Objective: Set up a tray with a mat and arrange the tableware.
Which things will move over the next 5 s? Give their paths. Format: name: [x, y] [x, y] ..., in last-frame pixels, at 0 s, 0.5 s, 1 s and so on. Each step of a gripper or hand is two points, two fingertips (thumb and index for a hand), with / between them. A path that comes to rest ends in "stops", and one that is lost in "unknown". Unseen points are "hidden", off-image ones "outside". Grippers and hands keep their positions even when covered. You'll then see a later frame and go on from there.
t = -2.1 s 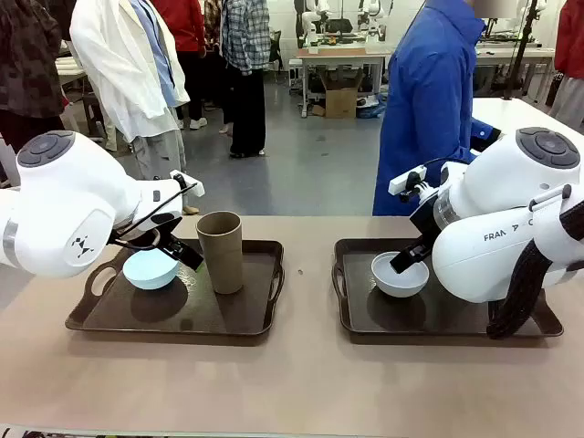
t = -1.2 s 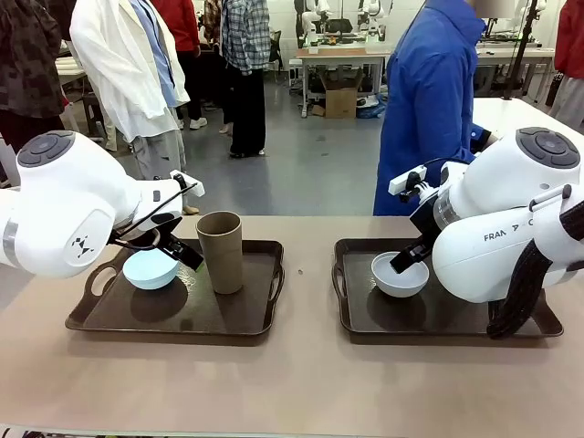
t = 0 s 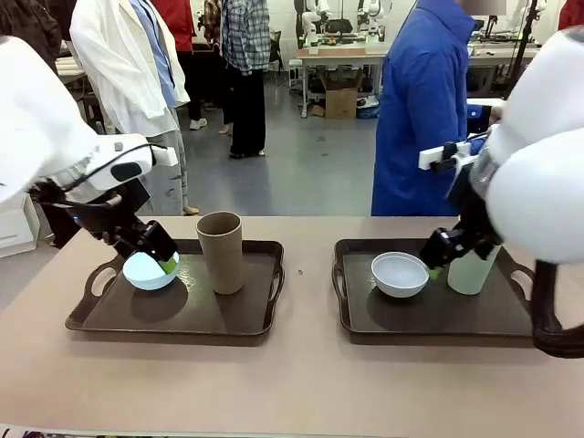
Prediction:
beige cloth mat: hidden hidden hidden [476, 150] [439, 153] [401, 155] [341, 157] [313, 158] [282, 157] [240, 157] [218, 165]
hand on the left: outside outside outside [469, 140]/[467, 148] [426, 143]/[423, 152] [384, 145]/[380, 155] [323, 143]/[321, 151] [298, 141]/[305, 147] [271, 138]/[279, 144] [233, 138]/[238, 144] [217, 144]/[212, 151]
hand on the right: [502, 110]/[506, 120] [494, 117]/[496, 125] [486, 123]/[485, 131] [473, 129]/[471, 137] [440, 133]/[442, 141] [406, 138]/[413, 146] [358, 144]/[363, 155] [334, 151]/[336, 163] [301, 155]/[303, 166] [259, 157]/[262, 167] [239, 163]/[243, 174]
robot's left gripper: [171, 267]/[132, 253] [158, 243]/[122, 245] [103, 188]/[91, 212] [46, 207]/[40, 241] [51, 223]/[36, 257] [17, 240]/[8, 275] [9, 251]/[0, 284] stops
robot's right gripper: [477, 256]/[431, 272] [524, 236]/[481, 233] [582, 267]/[562, 241] outside outside stops

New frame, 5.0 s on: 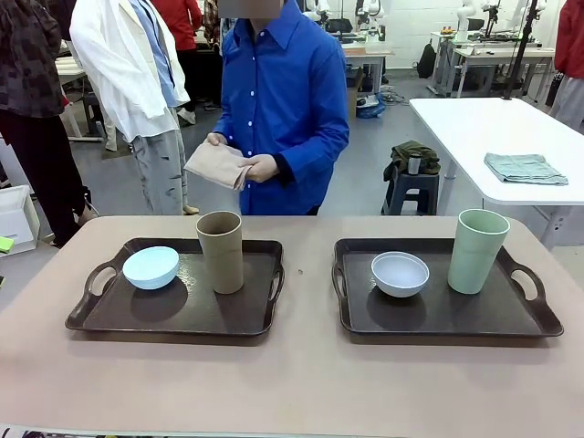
beige cloth mat: [218, 165] [203, 180] [192, 195] [188, 195] [179, 193] [174, 192] [181, 193] [192, 189] [198, 181] [210, 158] [212, 147]
hand on the left: [217, 144]/[212, 151] [196, 159]/[187, 164] [178, 174]/[166, 180] [170, 177]/[159, 182] [162, 175]/[150, 181] [156, 174]/[143, 180] [163, 176]/[150, 182] [175, 171]/[163, 178] [178, 159]/[170, 167] [193, 125]/[193, 134] [204, 117]/[200, 126]
hand on the right: [239, 163]/[243, 174] [227, 176]/[233, 187] [220, 185]/[229, 194] [217, 186]/[226, 194] [210, 183]/[219, 192] [205, 180]/[215, 190] [213, 178]/[222, 189] [224, 176]/[233, 187] [226, 172]/[235, 185] [228, 169]/[228, 191] [231, 159]/[226, 178]
robot's left gripper: [10, 250]/[1, 284] [10, 250]/[1, 284] [10, 250]/[1, 284] [10, 250]/[1, 284] [11, 248]/[1, 281] [9, 241]/outside [7, 218]/outside [12, 220]/outside [9, 216]/outside [69, 208]/[62, 185] [89, 223]/[91, 197]
robot's right gripper: outside outside outside outside outside outside [557, 200]/[531, 200] [509, 193]/[483, 199] [512, 189]/[486, 196] [420, 165]/[413, 195] [315, 161]/[326, 190]

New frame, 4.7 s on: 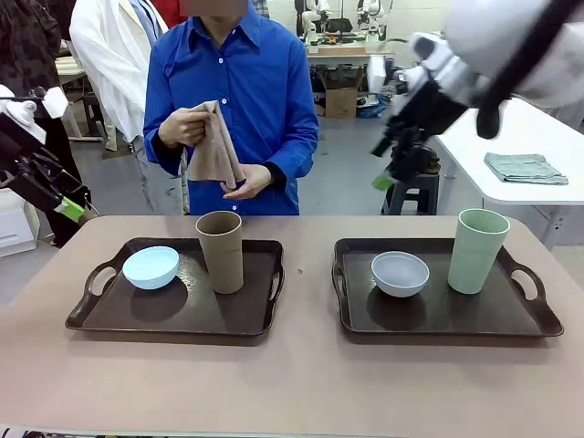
beige cloth mat: [214, 147] [210, 147] [214, 148] [220, 151] [229, 165] [233, 170] [230, 172] [227, 175] [220, 177] [212, 176] [213, 173]
hand on the left: [209, 114]/[204, 121] [200, 119]/[197, 129] [194, 139]/[198, 149] [200, 159]/[201, 171] [217, 135]/[216, 145] [222, 127]/[219, 137] [216, 127]/[213, 139] [213, 131]/[210, 141] [203, 135]/[202, 144] [182, 137]/[182, 146] [173, 130]/[171, 138]
hand on the right: [230, 171]/[224, 195] [231, 151]/[226, 166] [230, 125]/[230, 137] [225, 115]/[230, 126] [223, 126]/[232, 134] [222, 129]/[230, 139] [219, 133]/[223, 141] [216, 135]/[219, 142] [225, 138]/[225, 145] [253, 145]/[251, 153] [266, 153]/[265, 162]
robot's left gripper: [79, 215]/[77, 189] [93, 225]/[93, 200] [94, 225]/[94, 200] [115, 230]/[91, 221] [128, 235]/[94, 232] [129, 235]/[95, 232] [125, 244]/[91, 243] [128, 257]/[93, 258] [135, 265]/[100, 266] [143, 271]/[109, 271] [150, 272]/[116, 272]
robot's right gripper: [376, 157]/[378, 188] [304, 173]/[316, 199] [303, 173]/[314, 199] [289, 202]/[295, 220] [266, 223]/[269, 240] [265, 223]/[268, 240] [260, 245]/[264, 265] [247, 244]/[248, 266] [236, 252]/[238, 276] [229, 244]/[231, 269] [218, 244]/[221, 269]

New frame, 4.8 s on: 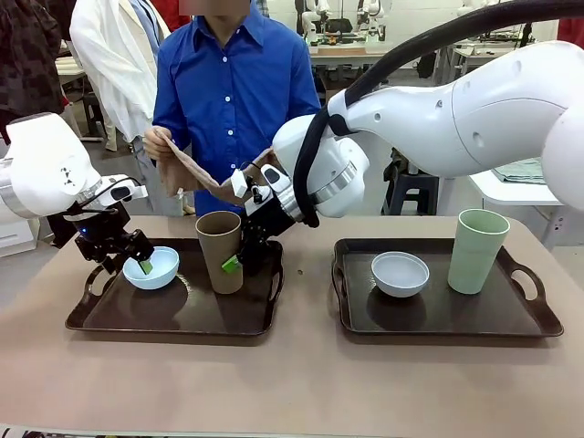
light blue bowl: [151, 267] [151, 269] [151, 271] [150, 272] [147, 264] [133, 223] [115, 191] stops
tall brown cup: [221, 252] [219, 251] [218, 250] [217, 249] [218, 239] [209, 202] [200, 187] stops
beige cloth mat: [214, 176] [212, 169] [210, 161] [210, 156] [219, 163] [223, 169] [216, 171] [217, 173] [211, 172] [196, 179] [173, 238]
hand on the left: [170, 136]/[167, 144] [179, 120]/[177, 129] [187, 105]/[188, 113] [197, 95]/[198, 103] [207, 109]/[207, 117] [211, 118]/[206, 128] [207, 111]/[198, 120] [205, 114]/[201, 122] [155, 111]/[153, 120] [106, 128]/[104, 139] [58, 236]/[64, 242]
hand on the right: [272, 151]/[271, 161] [258, 154]/[257, 164] [244, 157]/[243, 167] [228, 150]/[228, 160] [216, 114]/[218, 122] [229, 119]/[230, 128] [219, 123]/[218, 133] [221, 120]/[219, 129] [239, 123]/[237, 132] outside [272, 245]/[268, 256]
robot's left gripper: [148, 272]/[114, 272] [141, 278]/[132, 277] [137, 279]/[135, 279] [136, 275]/[134, 275] [132, 274]/[131, 274] [113, 222]/[111, 222] [96, 196]/[94, 196] stops
robot's right gripper: [221, 244]/[224, 268] [215, 251]/[217, 266] [214, 251]/[216, 267] [214, 255]/[215, 264] [220, 239]/[222, 261] [210, 197]/[211, 225] [205, 185]/[205, 216] stops

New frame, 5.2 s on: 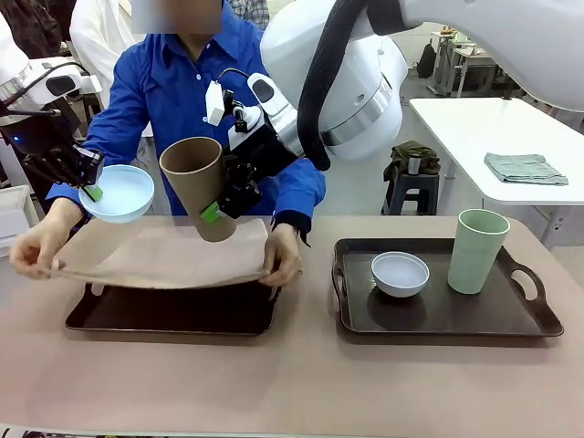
light blue bowl: [116, 193] [116, 193] [116, 193] [116, 193] [116, 193] [118, 196] [126, 212] [139, 241] [144, 250] [146, 255] [150, 264]
tall brown cup: [199, 188] [199, 188] [199, 188] [199, 188] [199, 188] [201, 190] [210, 207] [225, 239] [220, 246] [219, 248] [221, 253]
beige cloth mat: [168, 255] [172, 303] [172, 303] [174, 295] [173, 299] stops
hand on the left: [43, 269]/[45, 276] [66, 268]/[70, 281] [126, 242]/[114, 249] [135, 229]/[122, 233] [137, 229]/[129, 234] outside outside [220, 200]/[215, 211] [216, 206]/[210, 216] [222, 207]/[217, 217] [231, 210]/[224, 219]
hand on the right: [267, 269]/[261, 281] [270, 266]/[279, 275] [259, 241]/[272, 246] [262, 220]/[269, 227] [275, 224]/[283, 229] [309, 221]/[316, 227] [332, 216]/[339, 224] outside outside outside outside
robot's left gripper: [97, 197]/[95, 197] [97, 197]/[95, 197] [97, 197]/[95, 197] [97, 197]/[95, 197] [97, 197]/[95, 197] [97, 197]/[95, 197] [110, 224]/[108, 224] [122, 251]/[120, 252] [125, 256]/[123, 256] [128, 260]/[126, 260] [134, 271]/[132, 271]
robot's right gripper: [204, 186]/[204, 217] [204, 186]/[204, 217] [204, 186]/[204, 217] [204, 186]/[204, 217] [204, 186]/[204, 217] [204, 186]/[204, 217] [216, 201]/[220, 233] [223, 241]/[226, 269] [219, 242]/[222, 270] [216, 245]/[219, 272] [219, 250]/[222, 276]

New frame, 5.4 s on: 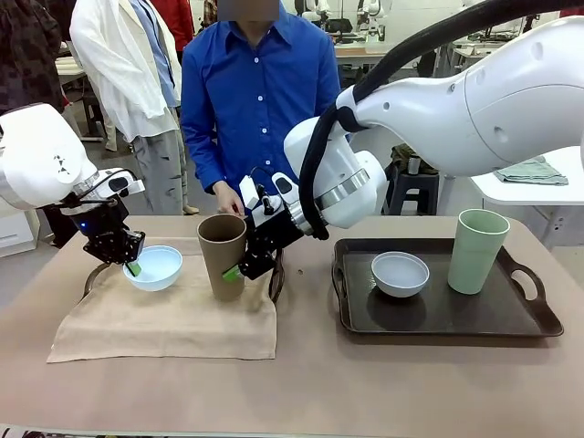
grey-green cloth mat: [526, 169] [526, 169] [526, 169] [526, 169] [526, 169] [526, 169] [526, 169] [527, 169] [527, 169] [523, 156] [518, 142]
hand on the left: [243, 213]/[235, 217] [266, 196]/[261, 205] [291, 180]/[287, 190] outside outside [474, 171]/[469, 179] [491, 169]/[489, 179] [513, 167]/[514, 180] [534, 164]/[539, 181] [532, 151]/[538, 165] [531, 139]/[537, 149]
hand on the right: outside outside outside [374, 203]/[378, 209] outside outside outside outside [509, 141]/[509, 150] [512, 131]/[516, 137] [516, 121]/[523, 125]
robot's left gripper: [136, 273]/[134, 273] [137, 273]/[135, 274] [143, 281]/[133, 282] [152, 276]/[119, 279] [136, 269]/[104, 272] [128, 262]/[91, 262] [125, 240]/[87, 233] [128, 217]/[85, 207] stops
robot's right gripper: [221, 253]/[224, 278] [220, 258]/[223, 283] [221, 257]/[224, 283] [225, 259]/[228, 286] [244, 256]/[244, 281] [279, 250]/[274, 275] [326, 244]/[306, 262] [358, 215]/[322, 230] [363, 204]/[324, 221] stops

